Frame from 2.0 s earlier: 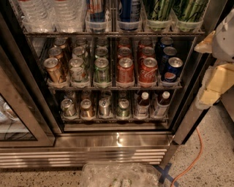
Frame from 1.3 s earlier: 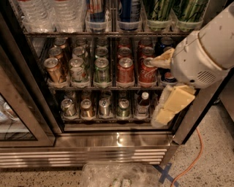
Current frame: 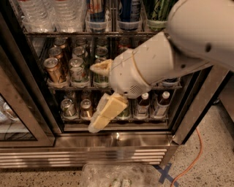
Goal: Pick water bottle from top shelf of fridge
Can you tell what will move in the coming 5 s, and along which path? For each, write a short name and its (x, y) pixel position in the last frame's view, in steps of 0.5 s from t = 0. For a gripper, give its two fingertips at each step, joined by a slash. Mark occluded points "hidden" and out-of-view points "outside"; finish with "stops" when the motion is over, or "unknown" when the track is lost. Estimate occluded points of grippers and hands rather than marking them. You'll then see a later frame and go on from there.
robot gripper with yellow fingers: (91, 68)/(92, 130) (65, 71)/(57, 132) (45, 76)/(25, 135) (43, 82)/(16, 141) (40, 89)/(6, 147) (44, 93)/(1, 148) (64, 94)/(4, 141) (66, 81)/(5, 126) (68, 67)/(5, 112) (72, 54)/(13, 96) (72, 47)/(19, 83)

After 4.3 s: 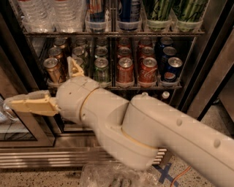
robot gripper with yellow fingers: (69, 58)/(5, 102) (73, 49)/(19, 87) (69, 45)/(18, 76) (72, 42)/(15, 63) (45, 44)/(7, 66) (18, 45)/(0, 70) (20, 43)/(0, 68) (21, 38)/(0, 53) (16, 27)/(0, 33) (30, 23)/(0, 16) (37, 20)/(0, 6)

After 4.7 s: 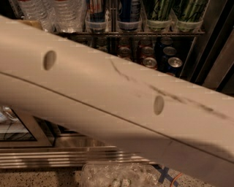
robot gripper with yellow fingers: (39, 24)/(0, 11) (36, 18)/(0, 4) (33, 19)/(0, 5) (29, 25)/(0, 9) (31, 31)/(0, 15) (37, 33)/(0, 19) (44, 30)/(0, 21) (47, 26)/(1, 23) (49, 19)/(5, 20) (51, 13)/(8, 13) (51, 10)/(10, 9)

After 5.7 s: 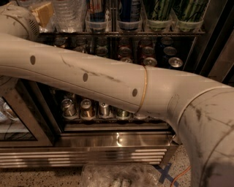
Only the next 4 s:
clear plastic water bottle with red label: (36, 14) (36, 13) (35, 13) (34, 12) (31, 8) (26, 6) (16, 13) (12, 20) (17, 25)
robot gripper with yellow fingers: (52, 6)/(13, 3) (48, 6)/(16, 4) (47, 6)/(17, 4) (44, 5)/(16, 4) (40, 2)/(12, 1) (36, 0)/(7, 0) (31, 14)/(3, 14) (31, 30)/(2, 30) (39, 35)/(7, 37)

